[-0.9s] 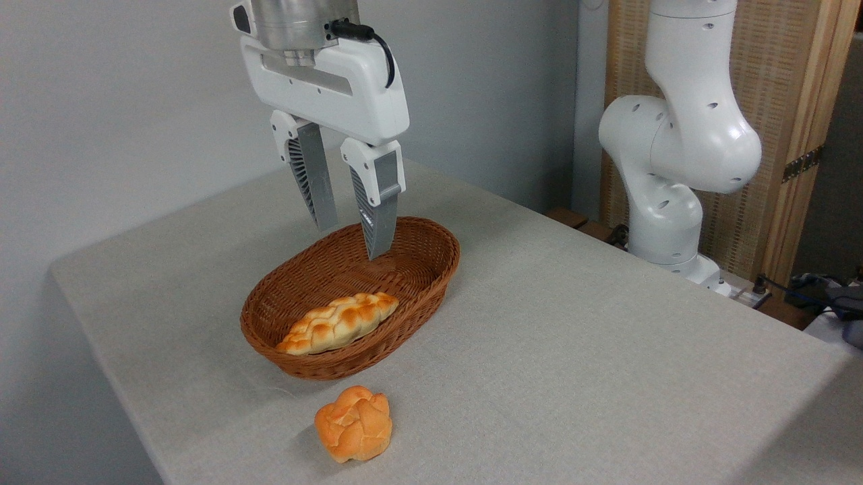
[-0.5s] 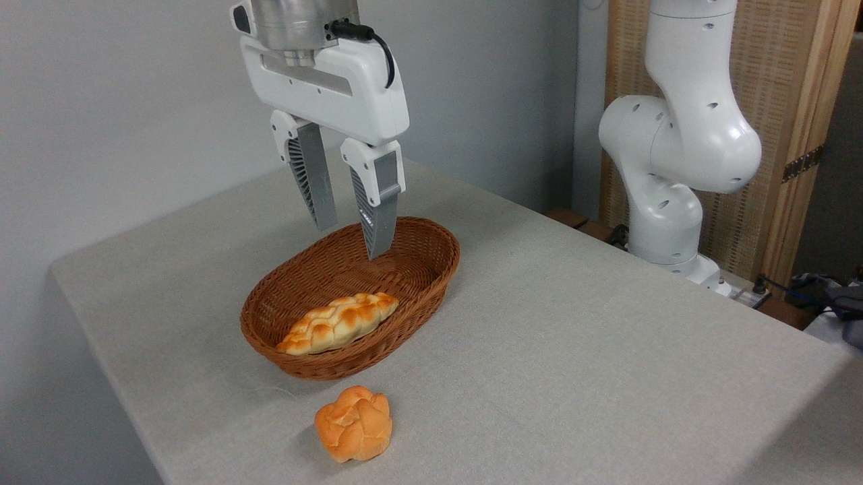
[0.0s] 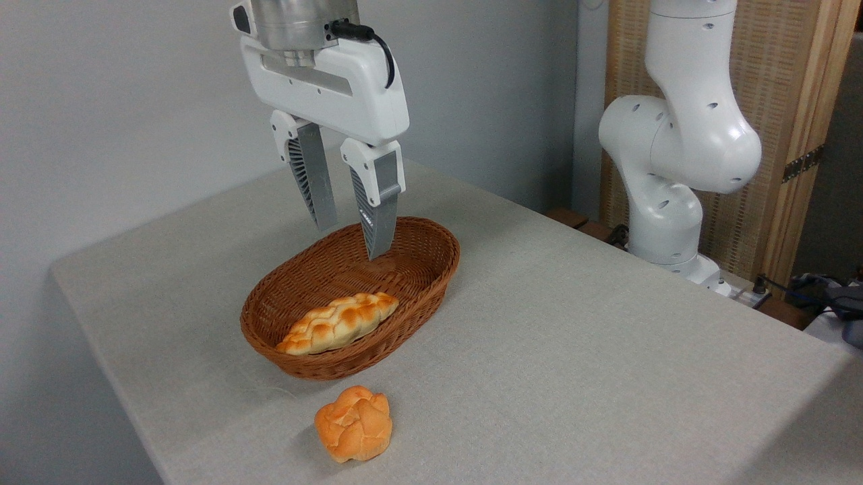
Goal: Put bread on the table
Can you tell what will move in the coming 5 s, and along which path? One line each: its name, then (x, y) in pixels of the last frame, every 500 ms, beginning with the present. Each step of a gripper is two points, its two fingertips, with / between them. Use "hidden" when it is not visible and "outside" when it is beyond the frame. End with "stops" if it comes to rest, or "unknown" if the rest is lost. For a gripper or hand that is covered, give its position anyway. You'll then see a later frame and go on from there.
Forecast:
long braided bread loaf: (338, 325) (338, 325) (338, 325) (338, 325) (338, 325) (338, 325) (337, 324) (341, 320) (360, 310) (394, 301) (427, 292)
robot gripper: (325, 229)/(374, 259) (324, 229)/(372, 259) (324, 252)/(365, 282) (325, 276)/(359, 305) (326, 293)/(354, 322) (328, 302)/(351, 329) (331, 309)/(349, 331) (338, 306)/(352, 324) (358, 295)/(371, 314) (392, 286)/(401, 307) (425, 276)/(431, 300)

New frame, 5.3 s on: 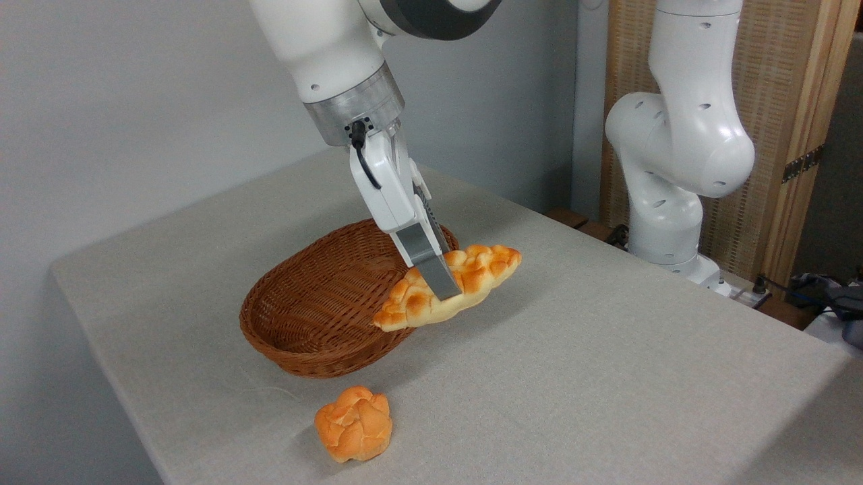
long braided bread loaf: (448, 287) (460, 293) (487, 321) (491, 331) (501, 314) stops
robot gripper: (445, 271)/(449, 296) (458, 277)/(464, 303) (475, 278)/(485, 311) (476, 269)/(491, 313) (460, 265)/(484, 305) (400, 237)/(439, 271) (351, 230)/(398, 260) (311, 229)/(364, 256) (312, 229)/(363, 258) (318, 228)/(365, 258) (325, 221)/(369, 254)

